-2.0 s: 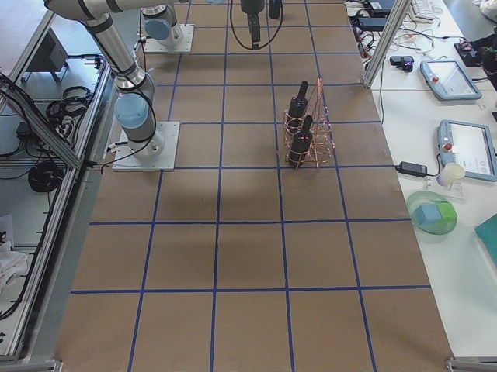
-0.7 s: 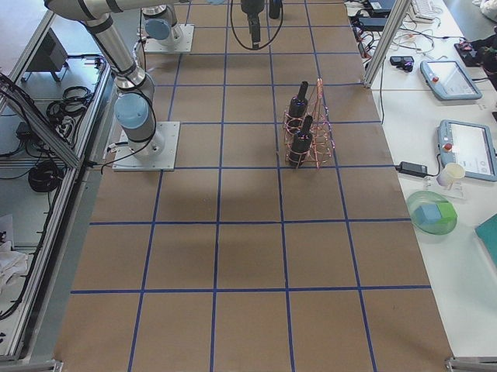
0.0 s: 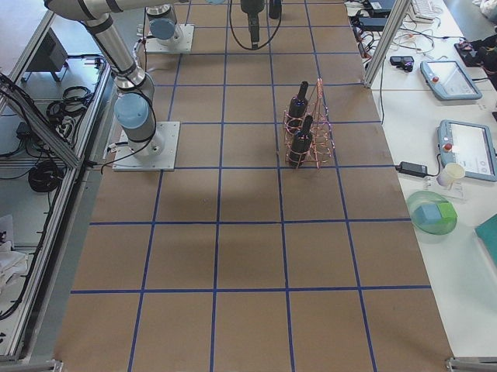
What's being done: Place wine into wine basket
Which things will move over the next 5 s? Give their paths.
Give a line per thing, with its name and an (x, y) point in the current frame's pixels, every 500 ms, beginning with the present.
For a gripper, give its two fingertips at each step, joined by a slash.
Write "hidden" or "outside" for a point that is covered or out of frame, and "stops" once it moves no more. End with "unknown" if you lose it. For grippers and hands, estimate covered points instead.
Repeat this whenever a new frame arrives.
dark wine bottle: (275, 3) (275, 3) (275, 3) (275, 3) (275, 3) (275, 3) (275, 3) (275, 3) (277, 6) (279, 9) (276, 20)
robot's left gripper: outside outside outside outside outside outside outside outside outside outside outside/(274, 1)

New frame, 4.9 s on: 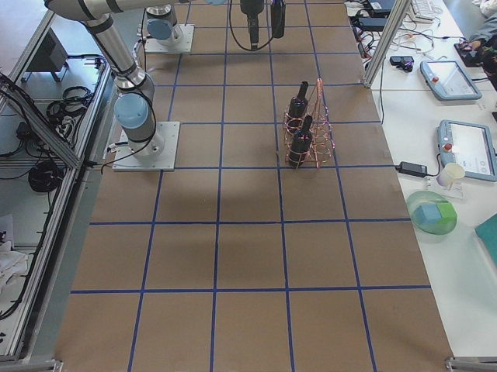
dark wine bottle: (278, 17) (262, 37) (249, 43) (244, 46) (242, 48) (240, 50) stops
robot's left gripper: outside (262, 16)/(261, 20) (248, 24)/(247, 27) (243, 27)/(242, 31) (242, 29)/(241, 33) (241, 31)/(240, 34) (241, 27)/(240, 33) (253, 4)/(250, 14) outside outside outside
robot's right gripper: (253, 35)/(255, 50) (253, 35)/(255, 50) (253, 36)/(255, 50) (253, 36)/(255, 51) (253, 36)/(254, 50) (253, 36)/(254, 51) (253, 36)/(254, 51) (253, 36)/(255, 51) (253, 32)/(255, 47) (251, 23)/(251, 37) (247, 15)/(246, 27)

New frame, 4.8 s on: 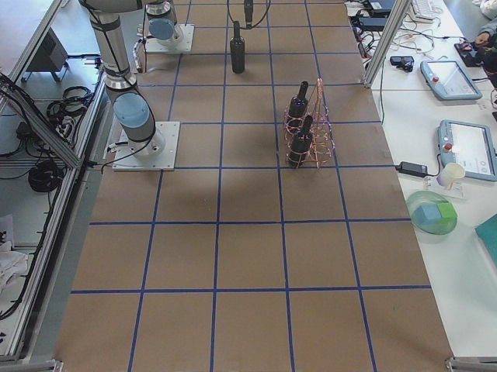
dark wine bottle: (238, 50) (238, 50) (238, 50) (238, 50) (238, 50) (243, 54) (250, 59) (257, 69) (269, 92) (281, 96) (294, 100)
robot's right gripper: (249, 17)/(248, 29) (244, 17)/(244, 29) (240, 24)/(240, 35) (238, 26)/(238, 36) (237, 29)/(237, 35) (238, 29)/(237, 34) (247, 29)/(247, 34) (259, 44)/(258, 49) (270, 67)/(271, 72) (286, 66)/(287, 72) (302, 73)/(303, 79)

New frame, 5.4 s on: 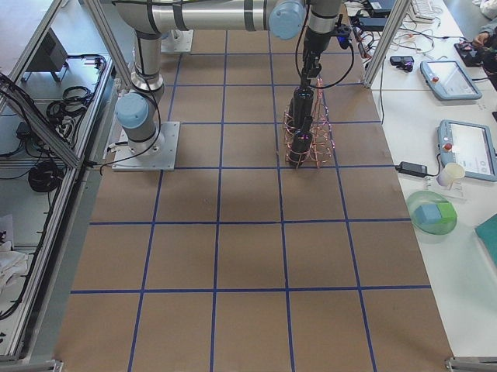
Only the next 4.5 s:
dark wine bottle: (304, 102) (302, 106) (301, 111) (299, 115) (298, 119) stops
robot's right gripper: (305, 77)/(307, 83) (305, 82)/(307, 88) (305, 87)/(307, 93) (303, 95)/(305, 101) (301, 87)/(306, 99) (280, 53)/(286, 70) (260, 42)/(263, 58) (265, 32)/(267, 46) stops

